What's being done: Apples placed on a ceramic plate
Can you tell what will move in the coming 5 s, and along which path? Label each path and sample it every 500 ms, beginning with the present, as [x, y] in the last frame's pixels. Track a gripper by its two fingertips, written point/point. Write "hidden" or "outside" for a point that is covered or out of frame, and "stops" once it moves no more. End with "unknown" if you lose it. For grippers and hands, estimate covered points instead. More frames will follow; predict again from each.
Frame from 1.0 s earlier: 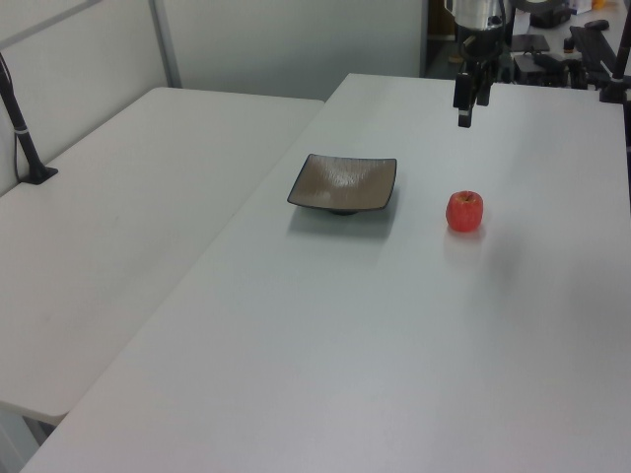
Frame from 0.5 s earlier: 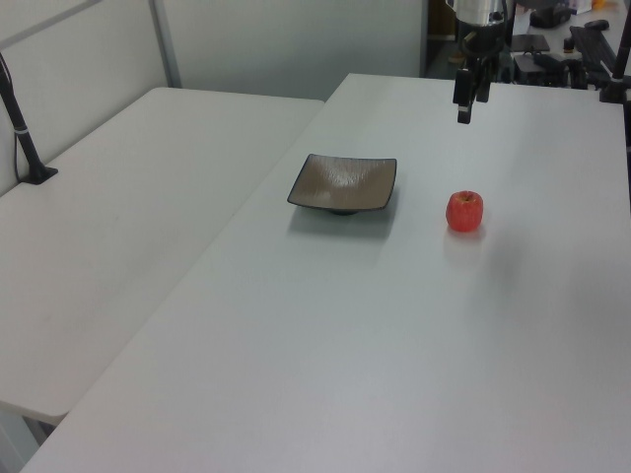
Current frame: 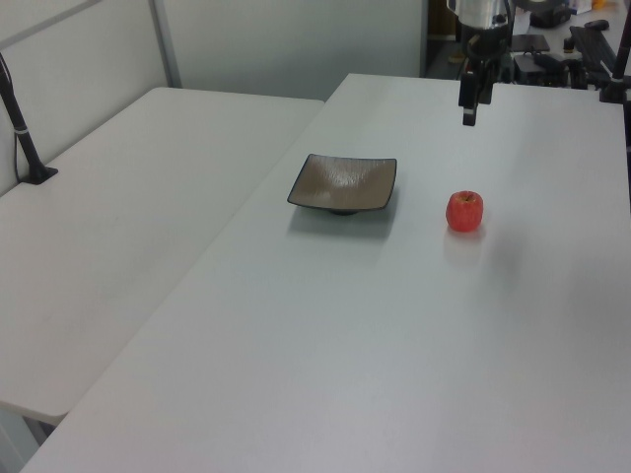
red apple: [464, 211] [464, 211] [464, 211] [464, 211] [464, 212] [462, 210] [445, 180] [416, 155] [390, 146] [371, 156] [360, 169]
gripper: [475, 113]/[462, 134] [470, 145]/[458, 168] [463, 178]/[452, 202] [461, 195]/[451, 219] [460, 210]/[453, 230] [458, 209]/[451, 228] [441, 179]/[431, 196] [414, 156]/[397, 169] [390, 149]/[368, 158] [372, 162]/[346, 168] [361, 177]/[335, 183]

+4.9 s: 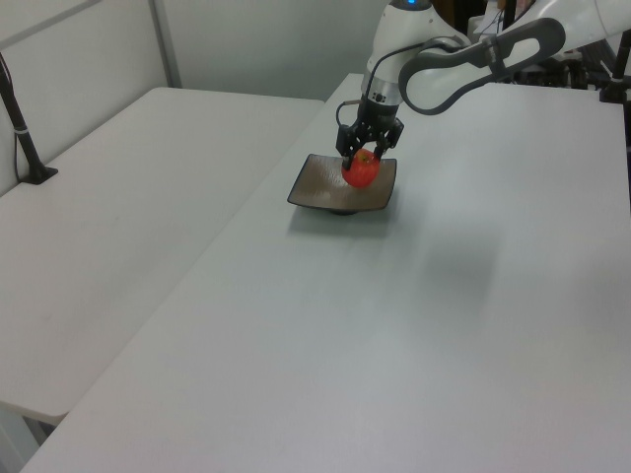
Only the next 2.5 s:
red apple: [360, 168] [358, 174] [352, 179] stops
gripper: [362, 175]/[336, 181] [360, 182]/[333, 187] [365, 179]/[330, 187] [367, 167]/[332, 176] [401, 136]/[378, 156] [444, 122]/[425, 144]

